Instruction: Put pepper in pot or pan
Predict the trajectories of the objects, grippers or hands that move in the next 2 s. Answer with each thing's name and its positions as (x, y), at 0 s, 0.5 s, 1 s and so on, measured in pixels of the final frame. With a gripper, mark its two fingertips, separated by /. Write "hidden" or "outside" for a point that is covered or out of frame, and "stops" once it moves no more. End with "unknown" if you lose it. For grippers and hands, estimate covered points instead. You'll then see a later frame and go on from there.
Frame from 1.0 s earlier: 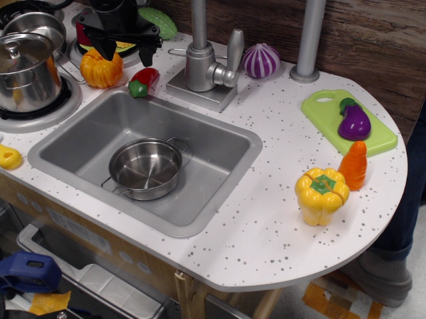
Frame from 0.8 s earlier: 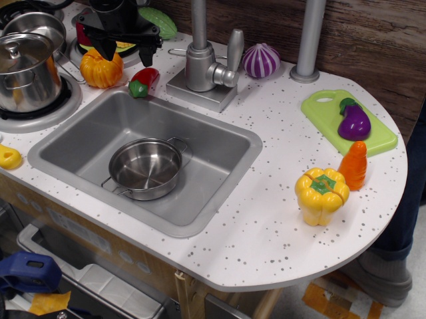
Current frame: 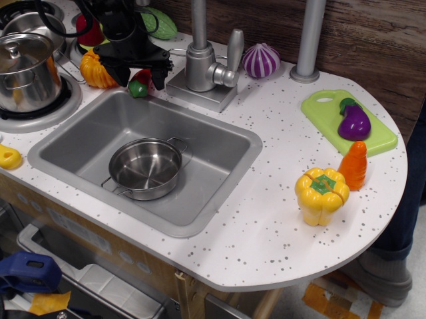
red chili pepper: (142, 81) (142, 82) (123, 76) (125, 115) (138, 157)
black robot gripper: (124, 86)/(160, 90) (125, 91)/(157, 94) (106, 94)/(135, 97) (109, 130)/(141, 128) (116, 148)/(155, 142)

